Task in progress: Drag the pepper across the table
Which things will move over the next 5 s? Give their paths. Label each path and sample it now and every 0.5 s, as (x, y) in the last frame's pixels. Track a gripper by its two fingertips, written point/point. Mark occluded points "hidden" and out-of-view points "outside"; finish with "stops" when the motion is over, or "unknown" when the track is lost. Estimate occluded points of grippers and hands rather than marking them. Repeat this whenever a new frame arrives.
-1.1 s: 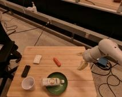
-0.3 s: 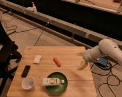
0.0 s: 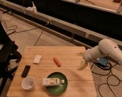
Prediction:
robot's right gripper: (78, 69)/(77, 56) (78, 69)/(77, 56) (78, 69)/(77, 56) (76, 67)/(75, 53) (66, 63)/(67, 52) (60, 63)/(62, 52) (57, 64)/(60, 54) (57, 64)/(60, 54) (57, 63)/(61, 54) (55, 65)/(58, 56) (53, 67)/(56, 59)

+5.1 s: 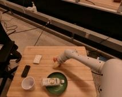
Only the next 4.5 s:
red pepper: (57, 62) (57, 63) (58, 63) (61, 63) (65, 63) (69, 64) (74, 64) (77, 65) (80, 67) (82, 69)
robot's right gripper: (53, 66)/(56, 60) (53, 64)/(54, 62) (55, 62)/(55, 61) (59, 62)/(59, 61) (62, 62)/(62, 62) (67, 62)/(67, 62) (71, 63)/(72, 62) (75, 63)/(75, 63) (78, 65)/(78, 65) (81, 67)/(82, 67)

